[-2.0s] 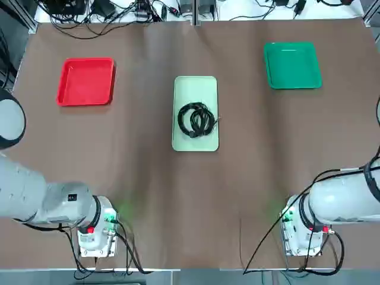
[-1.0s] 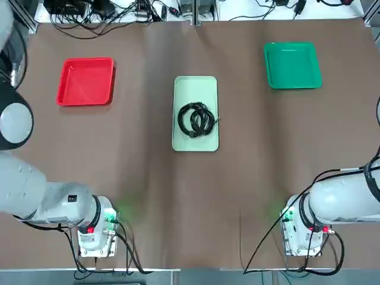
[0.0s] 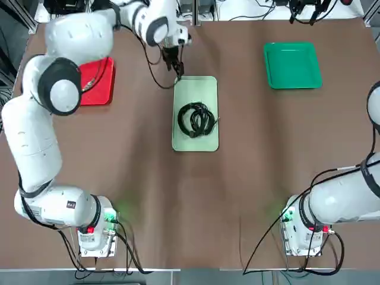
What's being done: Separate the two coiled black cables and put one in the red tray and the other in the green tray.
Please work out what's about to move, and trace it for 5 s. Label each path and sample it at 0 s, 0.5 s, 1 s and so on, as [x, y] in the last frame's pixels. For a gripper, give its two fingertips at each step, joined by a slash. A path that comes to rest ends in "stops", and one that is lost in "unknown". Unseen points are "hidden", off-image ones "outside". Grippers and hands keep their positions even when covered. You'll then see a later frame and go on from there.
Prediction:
large coiled black cable: [195, 120] [195, 120] [195, 120] [195, 121] [196, 122] [196, 122] [196, 122] [196, 122] [195, 116] [194, 107] [192, 92]
small coiled black cable: [202, 121] [202, 121] [202, 122] [202, 122] [202, 123] [202, 123] [202, 123] [202, 123] [202, 116] [202, 107] [201, 92]
left gripper: [181, 77]/[178, 80] [189, 95]/[186, 97] [192, 103]/[187, 105] [192, 105]/[187, 107] [192, 106]/[187, 108] [193, 107]/[188, 109] [194, 110]/[188, 112] [191, 111]/[188, 112] [190, 105]/[187, 106] [188, 95]/[185, 97] [185, 79]/[182, 81]
right gripper: [291, 23]/[311, 24] [275, 33]/[292, 41] [262, 41]/[275, 52] [256, 44]/[268, 56] [255, 45]/[267, 56] [255, 45]/[267, 56] [255, 45]/[267, 56] [252, 45]/[263, 58] [248, 46]/[257, 60] [244, 48]/[250, 62] [239, 51]/[242, 65]

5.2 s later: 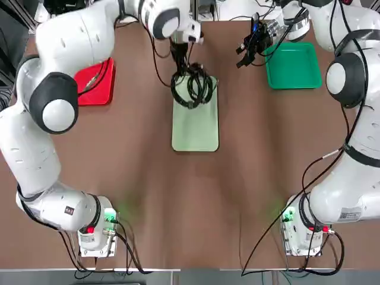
large coiled black cable: [191, 87] [192, 61] [199, 56] [201, 55] [201, 55] [201, 54] [201, 53] [196, 50] [172, 40] [141, 35] [104, 46]
small coiled black cable: [201, 87] [202, 62] [210, 56] [213, 55] [214, 54] [217, 53] [219, 52] [241, 53] [268, 54] [283, 56] [289, 58]
left gripper: [184, 73]/[181, 74] [183, 48]/[180, 49] [191, 45]/[188, 47] [193, 46]/[190, 47] [193, 45]/[190, 47] [192, 45]/[189, 46] [192, 44]/[189, 45] [187, 41]/[184, 42] [164, 31]/[161, 32] [132, 26]/[129, 27] [96, 38]/[93, 39]
right gripper: [237, 52]/[238, 66] [235, 45]/[233, 61] [225, 43]/[223, 61] [220, 47]/[220, 61] [223, 50]/[223, 59] [226, 51]/[226, 58] [229, 52]/[230, 56] [251, 50]/[252, 53] [277, 46]/[279, 48] [292, 48]/[294, 50] [298, 49]/[300, 52]

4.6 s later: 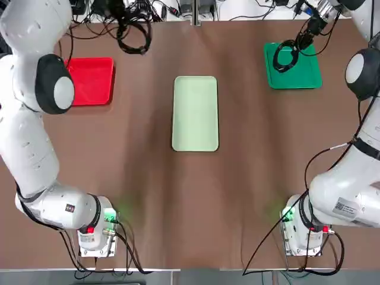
large coiled black cable: [134, 34] [97, 49] [86, 60] [81, 71] [83, 77] stops
left gripper: [125, 25]/[122, 26] [88, 41]/[85, 42] [77, 53]/[74, 55] [71, 64]/[68, 66] [74, 69]/[69, 72] [72, 49]/[57, 48] outside outside outside outside outside
right gripper: [294, 48]/[297, 50] [298, 50]/[301, 52] [299, 51]/[301, 53] [299, 52]/[301, 54] [308, 35]/[311, 36] [317, 9]/[320, 10] outside outside outside outside outside

